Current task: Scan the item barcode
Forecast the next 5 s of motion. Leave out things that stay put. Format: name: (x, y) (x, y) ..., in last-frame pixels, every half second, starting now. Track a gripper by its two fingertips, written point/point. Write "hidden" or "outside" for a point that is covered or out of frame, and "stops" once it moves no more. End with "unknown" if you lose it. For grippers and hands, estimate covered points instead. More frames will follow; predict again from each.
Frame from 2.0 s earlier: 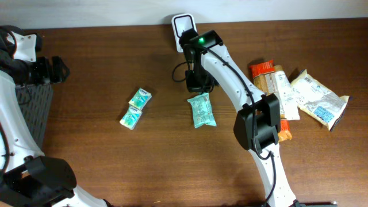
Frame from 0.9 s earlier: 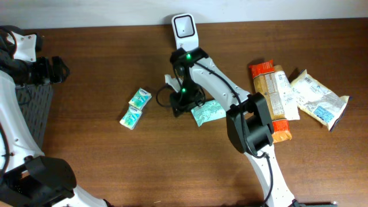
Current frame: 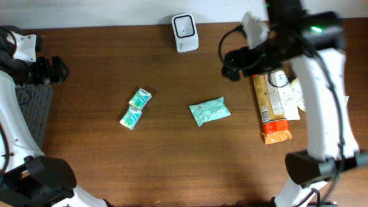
teal wipes pouch: (209, 112) (209, 112) (206, 111) (208, 97) (214, 71) hidden (188, 15) (192, 22) (234, 46) (287, 86) hidden
robot's right gripper: (221, 74)/(247, 68) (212, 103)/(227, 103) (212, 111)/(213, 111) (218, 79)/(218, 79) (220, 56)/(220, 56) (187, 0)/(187, 0) (189, 8)/(189, 8) (192, 14)/(192, 14) (284, 45)/(284, 45) (295, 79)/(308, 88) (173, 74)/(200, 72)

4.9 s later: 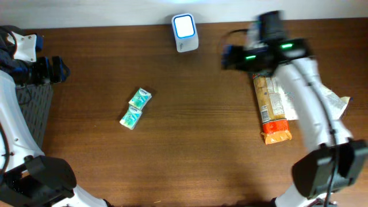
small teal tissue pack: (131, 117) (131, 117) (131, 117) (142, 124) (176, 127) (184, 123) (185, 121) (187, 124) stops
robot's right gripper: (209, 64)/(235, 67) (127, 105)/(146, 106) (133, 114)/(141, 114) (148, 127)/(149, 127) (182, 120)/(182, 120) (185, 115)/(200, 112) (181, 128)/(192, 128) (197, 110)/(210, 105) (192, 110)/(204, 104) (185, 115)/(196, 109) (185, 117)/(196, 111)

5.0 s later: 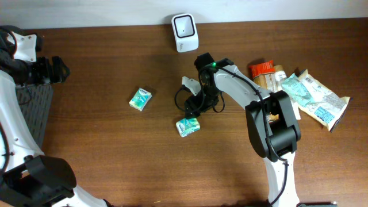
small teal tissue pack: (188, 126) (188, 126) (178, 126) (178, 126) (178, 126) (178, 126) (175, 119) (185, 93) (192, 90) (195, 42) hidden
robot's right gripper: (185, 117)/(196, 111) (191, 126)/(201, 122) (175, 137)/(187, 134) (184, 117)/(196, 114) (177, 122)/(188, 120) (180, 127)/(189, 126) (184, 129)/(184, 129) (192, 92)/(192, 92) (202, 90)/(202, 90) (206, 12)/(206, 12) (191, 22)/(191, 21)

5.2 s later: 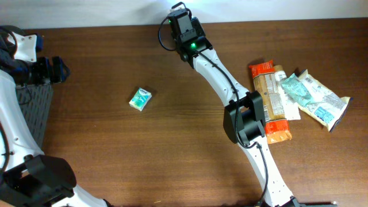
small teal tissue pack: hidden hidden (208, 42) (240, 62) (272, 82) (287, 91) stops
small teal tissue pack: (140, 99) (140, 99) (140, 99) (140, 99) (140, 99) (140, 99) (140, 99) (145, 102) (161, 114) (174, 114) (179, 113)
robot's right gripper: (189, 23)/(189, 23) (192, 30)/(192, 30) (232, 52)/(232, 52) (292, 86)/(293, 86) (284, 84)/(297, 89) (182, 57)/(197, 59) (137, 86)/(151, 86) (121, 105)/(134, 96) (141, 123)/(154, 112) (147, 112)/(160, 103) (163, 122)/(165, 121)

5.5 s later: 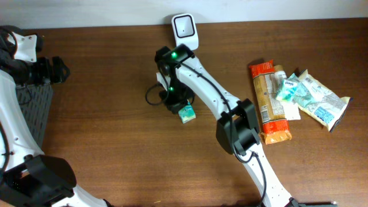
small teal tissue pack: (185, 111) (185, 111) (185, 111) (185, 111) (185, 111) (185, 111) (185, 111) (181, 106) (178, 89) (185, 74) hidden
robot's right gripper: (171, 111)/(171, 111) (196, 66)/(196, 66) (191, 97)/(206, 96) (196, 109)/(213, 110) (193, 115)/(206, 116) (187, 111)/(199, 113) (188, 112)/(193, 113) (191, 111)/(192, 111) (178, 93)/(178, 93) (196, 73)/(196, 73) (193, 80)/(193, 80)

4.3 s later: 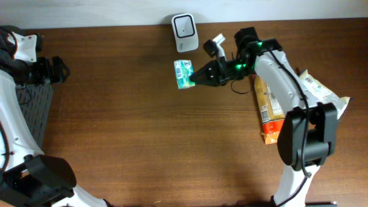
small teal tissue pack: (185, 74) hidden hidden hidden hidden hidden hidden (194, 30) (275, 52) (298, 112) (300, 131)
robot's right gripper: (190, 78)/(190, 78) (197, 74)/(197, 74) (189, 91)/(189, 91) (207, 11)/(207, 11) (191, 21)/(191, 21) (194, 21)/(194, 21) (194, 20)/(194, 20) (198, 29)/(198, 29) (296, 58)/(296, 58) (303, 99)/(309, 102) (270, 74)/(295, 76)

